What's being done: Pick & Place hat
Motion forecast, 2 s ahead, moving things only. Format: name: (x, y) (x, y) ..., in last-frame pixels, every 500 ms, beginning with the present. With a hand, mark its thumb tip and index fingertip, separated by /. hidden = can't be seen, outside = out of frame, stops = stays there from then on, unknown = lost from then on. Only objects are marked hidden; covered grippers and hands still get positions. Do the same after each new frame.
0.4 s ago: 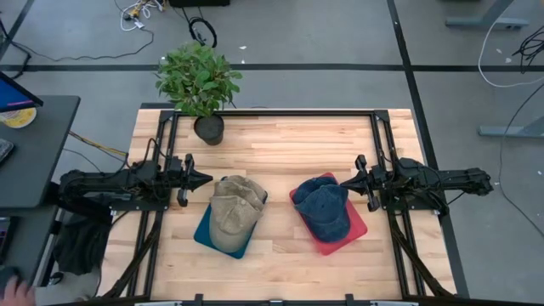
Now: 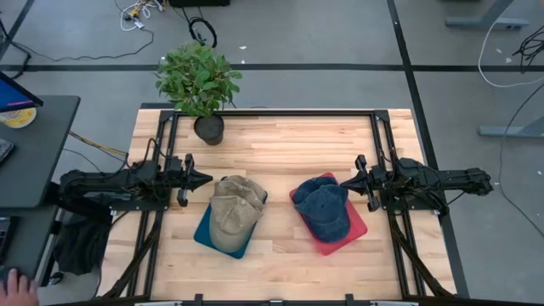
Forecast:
human hand: (1, 285)/(13, 270) (0, 298)/(3, 279) stops

